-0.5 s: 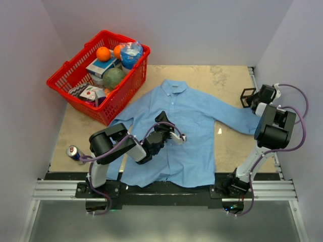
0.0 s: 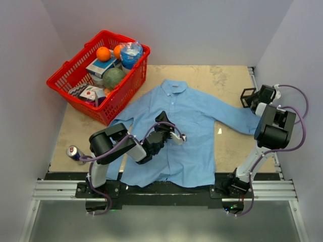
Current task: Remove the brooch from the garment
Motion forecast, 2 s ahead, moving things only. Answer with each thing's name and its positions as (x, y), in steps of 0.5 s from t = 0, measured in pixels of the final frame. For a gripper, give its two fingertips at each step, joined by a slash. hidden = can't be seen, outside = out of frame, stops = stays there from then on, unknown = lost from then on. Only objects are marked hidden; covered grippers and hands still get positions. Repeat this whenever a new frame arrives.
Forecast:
robot's left gripper: (165, 111)/(166, 117) (165, 111)/(166, 117) (162, 107)/(164, 116) (147, 67)/(161, 77) (125, 66)/(145, 70)
robot's right gripper: (248, 99)/(250, 103) (247, 101)/(251, 106) (245, 89)/(255, 97) (227, 78)/(244, 82) (226, 65)/(245, 67)

